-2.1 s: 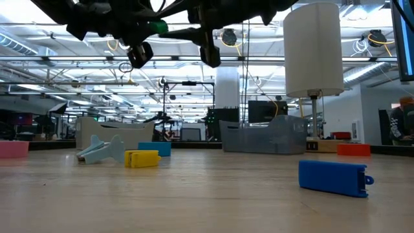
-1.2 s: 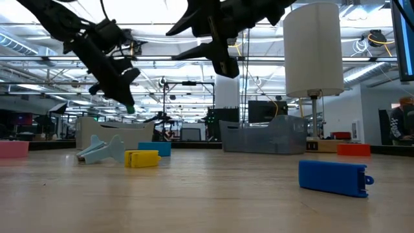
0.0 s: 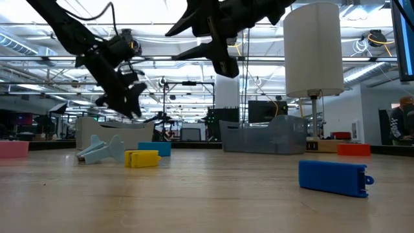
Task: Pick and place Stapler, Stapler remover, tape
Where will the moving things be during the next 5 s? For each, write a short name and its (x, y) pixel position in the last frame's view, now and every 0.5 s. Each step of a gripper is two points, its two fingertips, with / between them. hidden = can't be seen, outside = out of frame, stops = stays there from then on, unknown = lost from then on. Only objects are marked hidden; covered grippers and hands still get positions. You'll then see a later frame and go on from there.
blue mini stapler: (334, 179) (334, 179) (334, 179) (334, 179) (334, 179) (334, 179) (341, 179) (354, 181) (336, 176) (287, 164) (201, 92)
robot's left gripper: (135, 117)/(143, 115) (138, 76)/(139, 66) (119, 67)/(119, 52) (123, 74)/(122, 64) (125, 62)/(123, 51) (112, 64)/(109, 52) (112, 65)/(110, 54) (113, 65)/(110, 54) (113, 65)/(110, 54) (113, 65)/(110, 54) (112, 55)/(106, 39)
robot's right gripper: (167, 37)/(175, 57) (180, 28)/(183, 50) (267, 54)/(271, 79) (276, 45)/(295, 71) (272, 61)/(298, 83) (289, 84)/(319, 105) (305, 149)/(337, 164) (311, 181)/(342, 192) (330, 189)/(346, 194) (287, 180)/(295, 182) (182, 86)/(186, 91)

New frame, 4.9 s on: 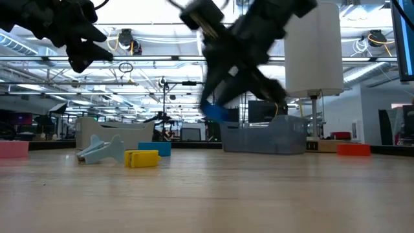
blue mini stapler: (214, 112) (149, 12) (149, 13) (149, 11) (149, 10) (147, 15) (144, 28) hidden hidden hidden hidden
robot's left gripper: (112, 56)/(107, 41) (125, 27)/(116, 6) (149, 26)/(141, 5) (150, 17)/outside (160, 16)/outside (157, 7)/(155, 1) (143, 62)/(142, 57) (133, 97)/(136, 96) (129, 123)/(132, 123) (123, 130)/(126, 131) (122, 130)/(126, 131)
robot's right gripper: (203, 112)/(208, 116) (148, 6)/(149, 12) (147, 6)/(149, 12) (148, 8)/(149, 14) (148, 6)/(149, 12) (147, 4)/(149, 11) (152, 27)/(159, 45) (150, 20)/(156, 38) stops

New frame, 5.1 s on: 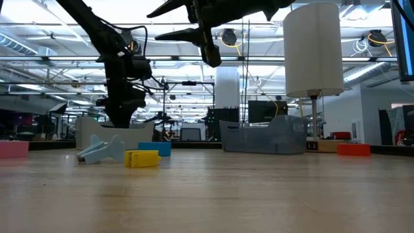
yellow mini stapler: (142, 159) (142, 159) (142, 159) (142, 159) (142, 159) (142, 159) (143, 159) (143, 159) (142, 159) (148, 126) (156, 85)
robot's left gripper: (121, 130)/(127, 131) (123, 96)/(129, 94) (120, 62)/(121, 52) (110, 69)/(111, 54) (111, 73)/(114, 59) (111, 73)/(115, 59) (111, 73)/(115, 59) (111, 73)/(116, 60) (111, 73)/(116, 60) (111, 73)/(115, 59) (132, 51)/(130, 33)
robot's right gripper: (149, 19)/(155, 37) (149, 18)/(155, 37) (161, 9)/(161, 28) (165, 56)/(162, 65) (156, 99)/(153, 104) (147, 135)/(143, 137) (149, 148)/(146, 147) (155, 162)/(150, 159) (150, 164)/(146, 161) (148, 161)/(147, 160) (157, 96)/(157, 96)

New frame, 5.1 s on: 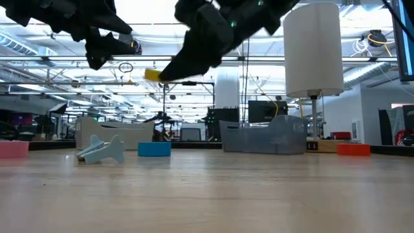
yellow mini stapler: (157, 76) (168, 61) (169, 64) (168, 63) (166, 65) (156, 78) (130, 95) (123, 106) hidden hidden hidden
robot's left gripper: (135, 51)/(133, 33) (154, 44)/(151, 29) (167, 62)/(167, 53) (172, 74)/(173, 67) (171, 71)/(172, 68) (147, 91)/(148, 91) (123, 98)/(124, 99) (120, 110)/(121, 111) (123, 123)/(127, 124) (124, 125)/(131, 126) (121, 86)/(128, 82)
robot's right gripper: (160, 79)/(161, 80) (172, 64)/(173, 65) (174, 67)/(175, 68) (172, 65)/(173, 65) (172, 64)/(173, 65) (182, 78)/(186, 81) (186, 82)/(190, 85) (185, 81)/(190, 85) (182, 78)/(187, 82) (182, 78)/(187, 82) (180, 74)/(183, 78)

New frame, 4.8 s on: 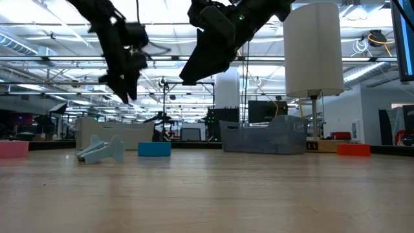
blue tape roll: (155, 149) (155, 149) (155, 149) (155, 149) (155, 149) (156, 149) (160, 148) (165, 129) (193, 94) (241, 102) (265, 131)
robot's left gripper: (128, 103)/(135, 101) (109, 65)/(115, 57) (100, 66)/(106, 55) (100, 69)/(105, 57) (101, 67)/(107, 57) (101, 68)/(107, 57) (101, 68)/(107, 57) (101, 68)/(107, 57) (105, 64)/(110, 53) (104, 62)/(109, 51) (104, 61)/(108, 49)
robot's right gripper: (182, 77)/(186, 81) (175, 68)/(177, 72) (164, 76)/(166, 78) (148, 105)/(150, 104) (150, 125)/(153, 124) (158, 147)/(160, 146) (163, 153)/(165, 153) (164, 145)/(165, 145) (169, 76)/(170, 77) (245, 97)/(246, 97) (262, 126)/(264, 126)

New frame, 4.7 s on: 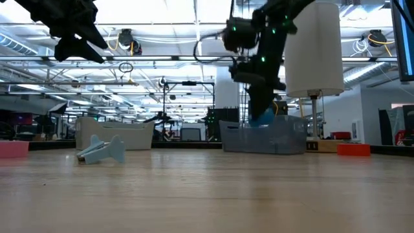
blue tape roll: (261, 118) (268, 140) (271, 146) stops
pink tape roll: (10, 150) (10, 150) (10, 150) (10, 150) (10, 150) (10, 149) (18, 144) (78, 80) (133, 5) hidden hidden
robot's left gripper: (104, 62)/(108, 50) (101, 64)/(105, 52) (63, 78)/(65, 63) (4, 108)/(9, 102) (2, 126)/(8, 126) (4, 142)/(8, 146) (2, 154)/(4, 156) (85, 95)/(87, 93) outside outside outside
robot's right gripper: (256, 118)/(256, 117) (261, 126)/(264, 126) (247, 104)/(250, 105) (235, 61)/(238, 63) (233, 58)/(235, 61) (232, 57)/(235, 59) (231, 54)/(233, 57) (223, 41)/(224, 45) outside outside outside

